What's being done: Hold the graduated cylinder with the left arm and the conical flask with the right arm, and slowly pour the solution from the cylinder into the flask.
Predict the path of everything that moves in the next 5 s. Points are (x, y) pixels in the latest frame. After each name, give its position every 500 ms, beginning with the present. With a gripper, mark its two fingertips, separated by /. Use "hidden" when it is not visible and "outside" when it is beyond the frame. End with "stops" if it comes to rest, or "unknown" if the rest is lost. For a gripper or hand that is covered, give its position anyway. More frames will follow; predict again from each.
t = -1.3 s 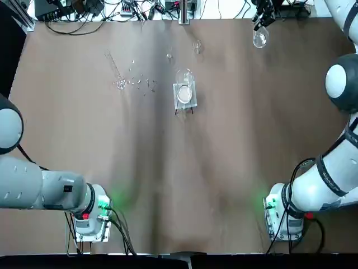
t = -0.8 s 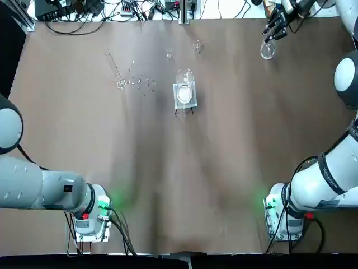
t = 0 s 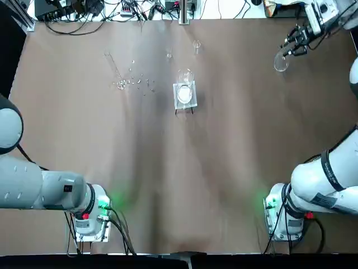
clear glass conical flask: (282, 61) (281, 73) (280, 86) (279, 93) stops
right gripper: (281, 47)/(284, 55) (282, 60)/(285, 69) (281, 73)/(284, 81) (282, 78)/(286, 89) (286, 74)/(291, 90) (301, 68)/(307, 83) (308, 50)/(314, 60) (303, 39)/(308, 47) (299, 28)/(302, 33) (296, 20)/(298, 24) outside

